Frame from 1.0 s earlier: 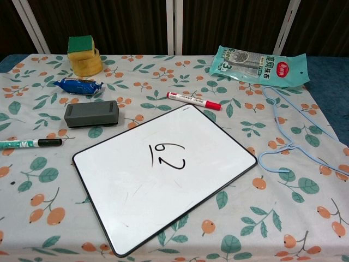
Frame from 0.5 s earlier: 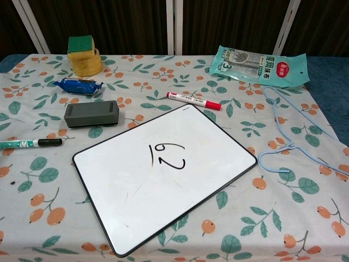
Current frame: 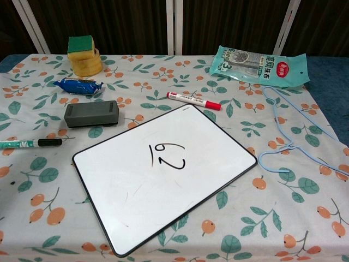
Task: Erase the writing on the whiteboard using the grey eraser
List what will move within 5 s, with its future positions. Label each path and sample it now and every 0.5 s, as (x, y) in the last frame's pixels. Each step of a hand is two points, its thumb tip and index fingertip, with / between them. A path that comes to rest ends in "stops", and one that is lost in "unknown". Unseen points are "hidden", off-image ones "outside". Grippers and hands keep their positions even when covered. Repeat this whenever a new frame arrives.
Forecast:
grey whiteboard eraser: (92, 114) (92, 114) (92, 114) (92, 114) (92, 114) (92, 111) (98, 113) (123, 141) (141, 173) (154, 167) (165, 155)
left robot hand: outside (73, 108)/(88, 65) (89, 120)/(98, 91) (97, 120)/(100, 100) (94, 123)/(101, 103) (94, 120)/(102, 102) (99, 122)/(109, 103) (120, 152)/(136, 129) (137, 185)/(157, 161) (152, 179)/(168, 156) (164, 166)/(178, 145)

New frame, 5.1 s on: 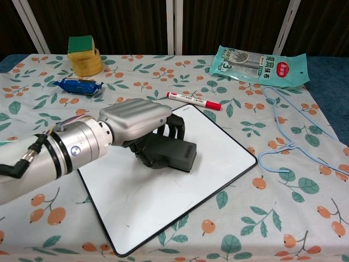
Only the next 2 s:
grey whiteboard eraser: (167, 152) (163, 130) (147, 104) (86, 90) (66, 105)
left robot hand: (166, 163)/(180, 142) (165, 141)/(175, 120) (151, 113)/(159, 93) (88, 99)/(97, 78) (68, 115)/(79, 94)

